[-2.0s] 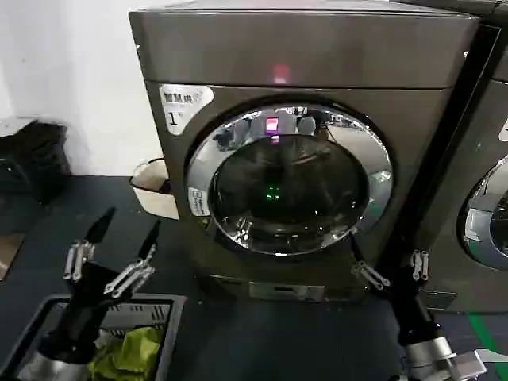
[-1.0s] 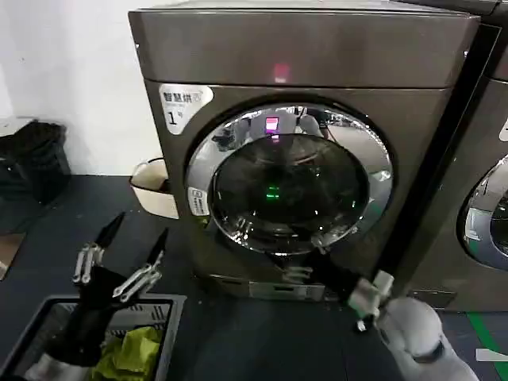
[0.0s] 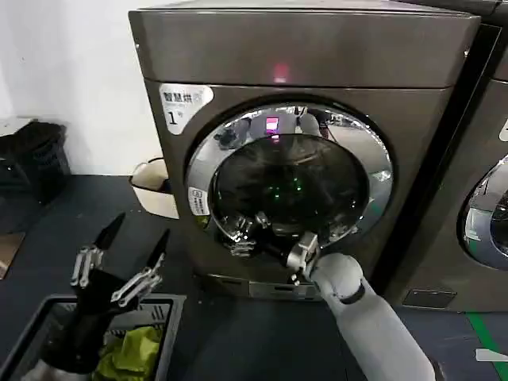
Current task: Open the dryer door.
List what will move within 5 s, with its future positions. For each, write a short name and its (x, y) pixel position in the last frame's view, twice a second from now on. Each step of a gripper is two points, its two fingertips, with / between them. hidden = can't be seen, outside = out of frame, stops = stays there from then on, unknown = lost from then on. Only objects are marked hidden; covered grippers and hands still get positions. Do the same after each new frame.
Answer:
round chrome-rimmed glass dryer door: (290, 179) (290, 179) (290, 179) (289, 181) (286, 191) (287, 201) (291, 213) (298, 225) (305, 238) (319, 249) (339, 260)
left gripper: (125, 213)/(169, 229) (123, 213)/(167, 228) (121, 213)/(165, 228) (115, 211)/(157, 225) (88, 205)/(131, 213) (82, 203)/(121, 210) (103, 205)/(137, 214) (139, 207)/(169, 221) (175, 210)/(200, 228) (214, 220)/(239, 243) (256, 235)/(282, 264)
right gripper: (214, 236)/(238, 209) (204, 229)/(228, 203) (195, 233)/(217, 202) (186, 237)/(210, 205) (183, 257)/(206, 219) (195, 287)/(207, 239) (219, 316)/(221, 262) (247, 342)/(243, 286) (276, 369)/(265, 310) outside outside

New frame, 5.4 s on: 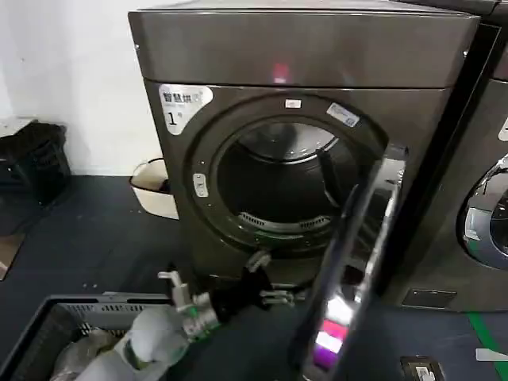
round chrome-rimmed glass dryer door: (356, 269) (418, 276) (458, 273) (468, 263) (479, 254) (480, 244) (480, 234) stops
left gripper: (289, 248)/(316, 281) (350, 260)/(373, 298) (397, 267)/(423, 308) (416, 256)/(443, 294) (434, 246)/(463, 279) (432, 234)/(460, 268) (425, 223)/(451, 257) (402, 221)/(430, 254) (364, 226)/(392, 258) (277, 247)/(296, 283) (200, 278)/(211, 314)

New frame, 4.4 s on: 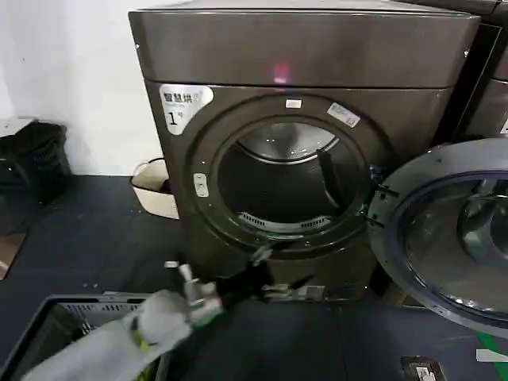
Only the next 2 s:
left gripper: (294, 240)/(314, 276) (208, 275)/(221, 311) (169, 290)/(173, 326) (130, 304)/(125, 340) (98, 316)/(87, 352)

